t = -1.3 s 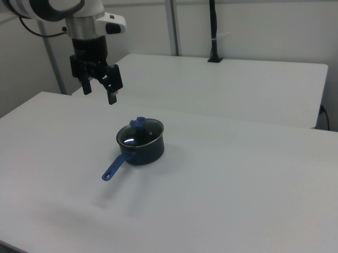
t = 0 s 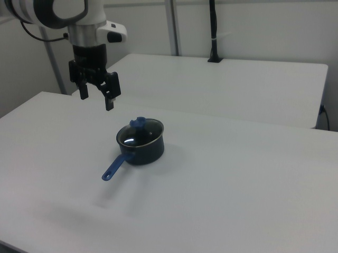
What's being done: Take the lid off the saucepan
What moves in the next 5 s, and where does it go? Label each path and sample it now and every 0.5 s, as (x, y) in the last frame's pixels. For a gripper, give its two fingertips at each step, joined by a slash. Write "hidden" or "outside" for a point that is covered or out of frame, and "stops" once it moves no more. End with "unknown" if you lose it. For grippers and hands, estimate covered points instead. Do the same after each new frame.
glass lid with blue knob: (140, 132) (140, 132) (140, 132) (140, 132) (140, 132) (140, 132) (141, 133) (141, 132) (140, 129) (129, 131) (102, 139)
gripper: (110, 108)/(87, 99) (122, 108)/(100, 99) (136, 108)/(119, 96) (140, 117)/(127, 105) (144, 122)/(130, 112) (146, 128)/(133, 119) (147, 128)/(135, 120) (146, 127)/(137, 122) (145, 125)/(138, 119) (139, 117)/(131, 111) (98, 109)/(90, 103)

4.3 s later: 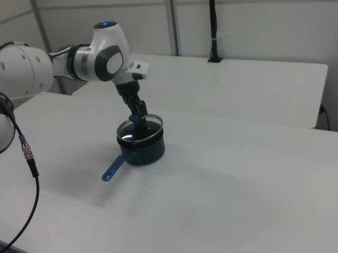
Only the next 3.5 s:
glass lid with blue knob: (140, 128) (113, 136) (86, 144) (66, 150) (66, 153) (67, 156) stops
gripper: (144, 122)/(136, 116) (116, 108)/(108, 102) (75, 126)/(68, 121) (69, 144)/(62, 140) (70, 150)/(63, 145) (74, 155)/(64, 149) (70, 135)/(59, 129) (77, 111)/(62, 106)

